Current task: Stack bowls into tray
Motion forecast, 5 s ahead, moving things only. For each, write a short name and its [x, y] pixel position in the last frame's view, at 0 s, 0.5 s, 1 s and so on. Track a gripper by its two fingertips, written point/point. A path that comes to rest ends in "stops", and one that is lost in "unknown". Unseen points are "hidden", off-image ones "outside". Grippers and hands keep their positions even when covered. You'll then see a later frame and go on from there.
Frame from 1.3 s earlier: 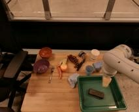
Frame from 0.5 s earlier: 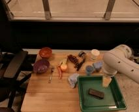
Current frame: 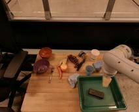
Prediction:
robot's right gripper: [104, 85]/[103, 68] [104, 85]/[103, 68] [100, 81]/[95, 65] [84, 78]/[76, 62] [82, 78]/[74, 62] [80, 74]/[71, 60] [73, 63]/[64, 51] [65, 60]/[54, 50] [58, 59]/[47, 50] [59, 58]/[48, 49] [59, 56]/[48, 48]

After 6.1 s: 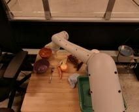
red bowl: [46, 53] [46, 53] [46, 53] [46, 53] [45, 53] [44, 53] [43, 50] [45, 48] [42, 53] [37, 58] [37, 61]
robot's right gripper: [56, 56]/[46, 48] [55, 57]/[45, 49] [55, 59]/[45, 51] [54, 61]/[45, 53] [52, 60]/[46, 55] [49, 58]/[47, 57] [49, 55]/[49, 55] [52, 53]/[51, 52] [50, 58]/[49, 57] [46, 62]/[45, 61] [45, 68]/[37, 63]

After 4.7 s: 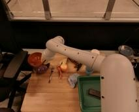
red bowl: [35, 59] [37, 62] [39, 65] [40, 66] [40, 66] [39, 66] [39, 64] [47, 59] [57, 56] [68, 61] [74, 68]
purple bowl: [41, 66] [41, 66] [40, 67] [40, 67] [40, 67] [39, 67] [40, 65] [47, 61] [56, 58] [68, 63] [74, 70]
robot's right gripper: [45, 64]/[42, 63] [46, 69]/[36, 64] [48, 70]/[38, 64] [51, 69]/[42, 63] [49, 70]/[40, 64] [46, 73]/[38, 66] [43, 69]/[41, 67] [50, 67]/[48, 65] [62, 63]/[61, 61] [73, 70]/[72, 68] [78, 78]/[77, 76]

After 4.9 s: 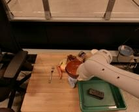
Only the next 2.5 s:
red bowl: [74, 68] [74, 68] [87, 71] [100, 75] [108, 79] [106, 78]
purple bowl: [74, 70] [74, 70] [87, 73] [99, 77] [107, 80] [105, 80]
robot's right gripper: [78, 78]/[77, 75] [78, 78]/[77, 75] [84, 79]/[83, 76] [102, 86]/[101, 83] [109, 90]/[109, 86] [108, 88]/[107, 85]

